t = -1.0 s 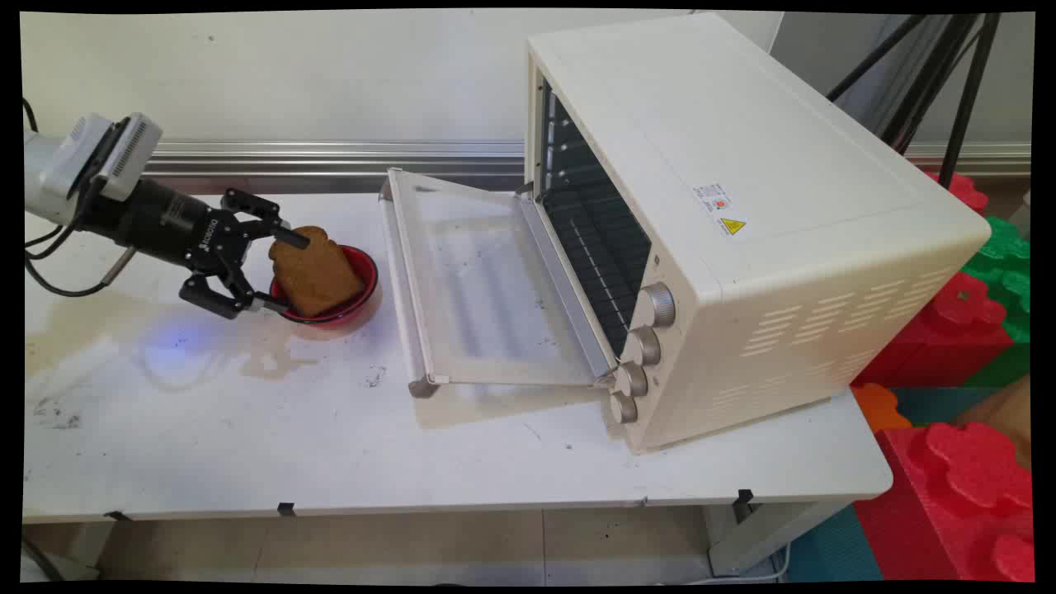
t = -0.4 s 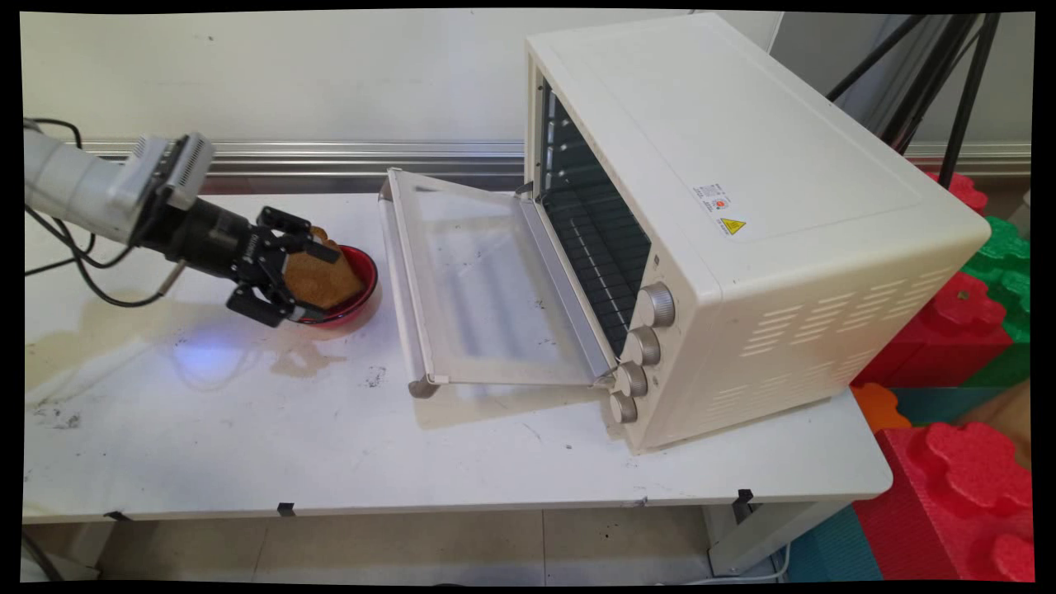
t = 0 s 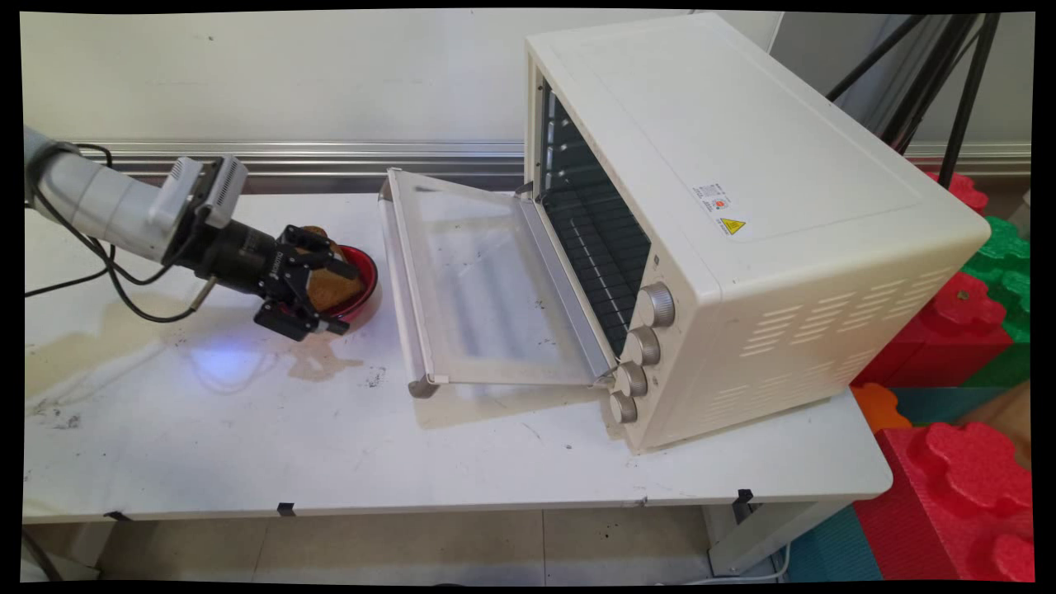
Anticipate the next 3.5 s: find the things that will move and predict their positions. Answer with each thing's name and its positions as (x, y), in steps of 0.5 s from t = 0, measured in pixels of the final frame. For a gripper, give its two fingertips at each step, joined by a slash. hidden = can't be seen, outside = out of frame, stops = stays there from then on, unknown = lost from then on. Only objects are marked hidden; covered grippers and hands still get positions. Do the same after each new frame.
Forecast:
glass toaster oven door: (485, 280) (485, 280) (485, 280) (485, 280) (488, 274) (495, 262) (508, 248) (547, 224)
black robot gripper: (356, 274)/(346, 328) (367, 281)/(360, 332) (382, 301)/(378, 320) (394, 306)/(391, 314) (411, 292)/(408, 300) (431, 269)/(429, 277) (455, 243)/(454, 251) (485, 218)/(484, 227)

